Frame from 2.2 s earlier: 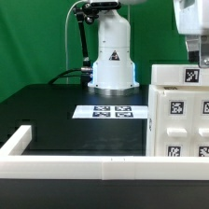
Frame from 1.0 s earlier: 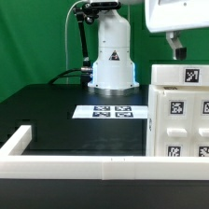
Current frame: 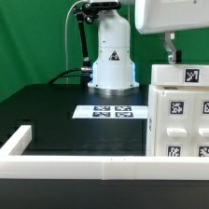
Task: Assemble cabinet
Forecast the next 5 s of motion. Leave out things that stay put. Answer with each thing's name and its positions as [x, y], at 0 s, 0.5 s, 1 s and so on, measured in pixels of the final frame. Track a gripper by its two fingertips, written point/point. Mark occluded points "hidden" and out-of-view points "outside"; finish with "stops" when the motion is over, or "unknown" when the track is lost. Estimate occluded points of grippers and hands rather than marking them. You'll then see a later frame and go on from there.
gripper: [181, 62]/outside [191, 62]/outside [194, 63]/[202, 60] [198, 68]/[194, 63] [192, 73]/[190, 67] [191, 72]/[190, 68] [187, 72]/[193, 69] [179, 71]/[201, 70] [174, 70]/[206, 71] [174, 70]/outside [176, 72]/outside

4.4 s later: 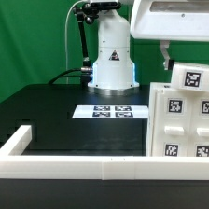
white cabinet top: [191, 76] [190, 77] [189, 78] [191, 78] [190, 78] [190, 77] [187, 78] stops
gripper: [174, 70]/outside [175, 72]/outside [180, 71]/[207, 74] [188, 71]/[199, 74] [194, 72]/[193, 75] [196, 71]/[192, 75] [196, 71]/[193, 75] [201, 61]/[198, 63] [193, 59]/outside [182, 61]/outside [174, 64]/outside

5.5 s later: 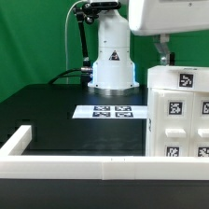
gripper: [172, 64]/outside [178, 67]/[207, 60] [178, 78]/[200, 70] [180, 77]/[196, 72] [176, 76]/[199, 72] [172, 75]/[204, 73] [174, 72]/outside [177, 72]/outside [183, 73]/[205, 77] [190, 73]/[199, 77] [196, 72]/[195, 76]

